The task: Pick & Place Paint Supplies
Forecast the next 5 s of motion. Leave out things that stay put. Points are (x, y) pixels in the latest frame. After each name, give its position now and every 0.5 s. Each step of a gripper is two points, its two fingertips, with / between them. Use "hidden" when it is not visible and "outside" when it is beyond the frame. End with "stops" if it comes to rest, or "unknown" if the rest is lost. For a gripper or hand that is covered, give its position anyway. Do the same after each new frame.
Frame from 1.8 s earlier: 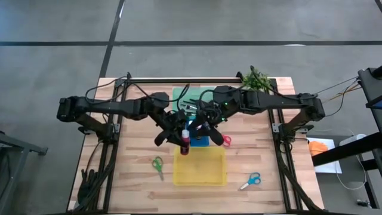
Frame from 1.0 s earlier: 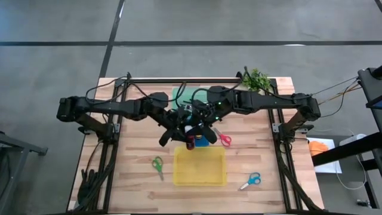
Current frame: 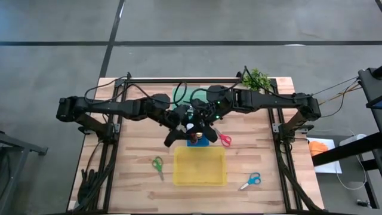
dark pink paint bottle with white cap: (192, 134) (192, 128) (191, 127) (191, 127) (196, 129) (195, 135) (187, 140) (180, 135) (179, 134) (177, 131) (175, 122)
robot's left gripper: (198, 129)/(194, 138) (190, 128)/(187, 139) (179, 121)/(177, 130) (172, 109)/(172, 118) (171, 103)/(172, 112) (175, 112)/(175, 121) (173, 132)/(167, 141) (177, 128)/(173, 139) (183, 131)/(180, 141) (181, 136)/(180, 141) (178, 115)/(176, 120)
robot's right gripper: (187, 135)/(186, 131) (188, 127)/(186, 122) (187, 125)/(186, 120) (186, 124)/(187, 119) (195, 126)/(196, 122) (195, 126)/(197, 123) (187, 151)/(187, 146) (177, 131)/(177, 126) (176, 130)/(176, 125) (175, 126)/(176, 118) (179, 126)/(181, 116)

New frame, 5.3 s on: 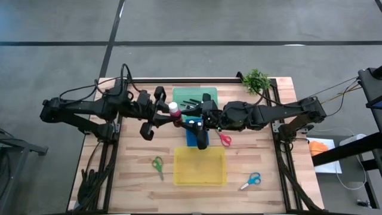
dark pink paint bottle with white cap: (175, 115) (177, 112) (179, 110) (181, 129) (185, 139) (187, 141) (187, 141) (186, 140) (182, 138) (177, 136) hidden
robot's left gripper: (180, 114)/(178, 119) (182, 110)/(181, 116) (183, 108)/(182, 115) (176, 109)/(175, 121) (170, 122)/(164, 135) (182, 129)/(174, 143) (184, 133)/(178, 143) (185, 136)/(181, 142) (178, 135)/(174, 140) (179, 131)/(176, 136) (187, 131)/(184, 135)
robot's right gripper: (178, 122)/(180, 112) (178, 121)/(180, 111) (178, 118)/(179, 113) (183, 134)/(183, 130) (193, 154)/(192, 150) (192, 151)/(191, 147) (192, 150)/(192, 146) (192, 150)/(191, 146) (191, 148)/(190, 142) (204, 151)/(205, 141) (227, 148)/(229, 137)

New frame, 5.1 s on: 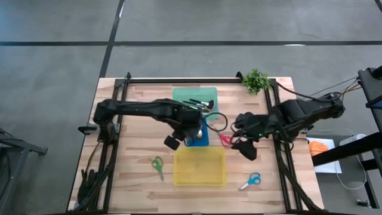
robot's left gripper: (188, 131)/(185, 135) (192, 128)/(190, 133) (194, 129)/(191, 133) (195, 129)/(192, 134) (194, 131)/(191, 135) (194, 130)/(192, 135) (194, 130)/(192, 134) (195, 129)/(191, 136) (195, 122)/(191, 133) (187, 100)/(187, 114) (171, 95)/(173, 109)
robot's right gripper: (231, 148)/(233, 137) (241, 146)/(243, 137) (243, 146)/(244, 136) (243, 144)/(244, 135) (243, 144)/(244, 135) (243, 144)/(244, 135) (243, 144)/(244, 135) (243, 145)/(244, 135) (243, 144)/(244, 135) (234, 137)/(238, 129) (236, 150)/(238, 140)

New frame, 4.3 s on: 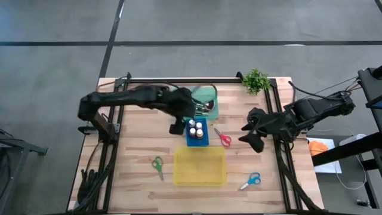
pink scissors: (224, 138) (224, 138) (224, 138) (224, 138) (224, 138) (224, 138) (224, 138) (229, 137) (233, 143) (223, 154) (206, 157)
robot's left gripper: (193, 112)/(191, 124) (176, 93)/(178, 107) (170, 99)/(172, 112) (171, 100)/(174, 113) (171, 100)/(174, 113) (172, 100)/(174, 113) (172, 100)/(175, 112) (172, 100)/(175, 112) (172, 100)/(175, 112) (173, 99)/(175, 112) (174, 102)/(175, 115)
robot's right gripper: (239, 140)/(241, 131) (235, 145)/(238, 136) (234, 149)/(235, 141) (232, 148)/(231, 145) (228, 150)/(227, 147) (227, 150)/(227, 146) (229, 148)/(229, 147) (234, 145)/(234, 145) (238, 148)/(238, 148) (223, 164)/(223, 164) (210, 166)/(210, 166)

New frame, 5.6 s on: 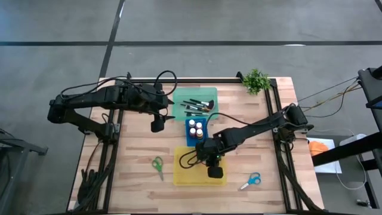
blue scissors: (251, 181) (251, 181) (251, 181) (251, 181) (251, 181) (251, 182) (244, 173) (230, 165) (215, 157) (205, 161) (208, 165)
robot's left gripper: (174, 103)/(175, 117) (173, 105)/(174, 118) (173, 104)/(174, 118) (173, 104)/(174, 117) (175, 103)/(176, 116) (175, 103)/(176, 116) (175, 103)/(176, 116) (175, 103)/(176, 116) (174, 103)/(175, 117) (169, 110)/(169, 124) (169, 114)/(169, 127)
robot's right gripper: (207, 167)/(207, 165) (224, 180)/(223, 172) (248, 182)/(253, 178) (258, 176)/(264, 174) (257, 175)/(262, 171) (256, 172)/(258, 170) (252, 169)/(252, 169) (250, 168)/(250, 167) (222, 149)/(222, 149) (211, 155)/(211, 155) (214, 157)/(214, 156)

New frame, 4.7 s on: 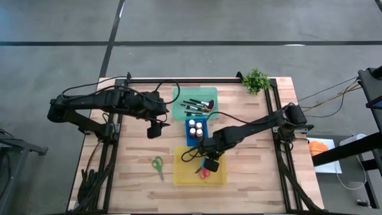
blue scissors: (204, 164) (211, 165) stops
green scissors: (159, 167) (159, 167) (159, 167) (159, 167) (159, 167) (158, 168) (157, 167) (157, 169) (167, 168) (181, 164) (189, 162)
robot's left gripper: (169, 111)/(169, 125) (168, 115)/(169, 128) (156, 144)/(154, 153) (155, 153)/(154, 159) (159, 154)/(157, 159) (160, 156)/(158, 160) (159, 159)/(159, 159) (157, 162)/(157, 163) (163, 159)/(163, 159) (180, 151)/(180, 151) (191, 150)/(190, 153)
robot's right gripper: (210, 157)/(210, 157) (213, 158)/(215, 154) (214, 158)/(217, 151) (217, 156)/(220, 150) (216, 154)/(219, 149) (216, 155)/(220, 149) (217, 156)/(220, 150) (217, 156)/(220, 150) (217, 155)/(221, 150) (222, 154)/(226, 148) (232, 157)/(236, 151)

